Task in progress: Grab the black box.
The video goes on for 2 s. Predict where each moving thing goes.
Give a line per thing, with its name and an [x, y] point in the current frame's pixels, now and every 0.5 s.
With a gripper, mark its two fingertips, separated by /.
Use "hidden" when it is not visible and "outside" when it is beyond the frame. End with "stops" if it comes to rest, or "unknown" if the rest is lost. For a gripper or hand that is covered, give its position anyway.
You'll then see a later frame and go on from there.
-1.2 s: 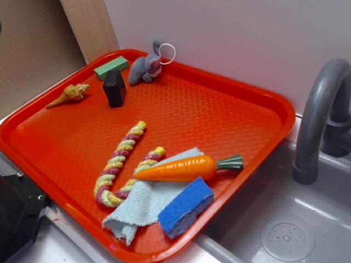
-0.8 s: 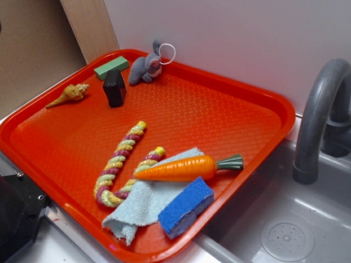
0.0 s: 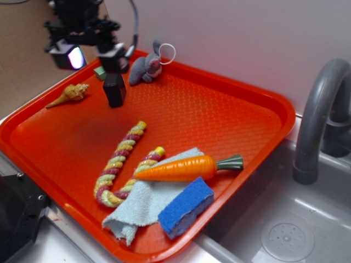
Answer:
black box: [115, 88] [115, 88] [115, 88] [99, 77] [67, 20]
robot's right gripper: [77, 67]/[113, 70] [98, 69]/[133, 68] [106, 93]/[134, 91] [98, 90]/[119, 90] [79, 27]/[98, 30]

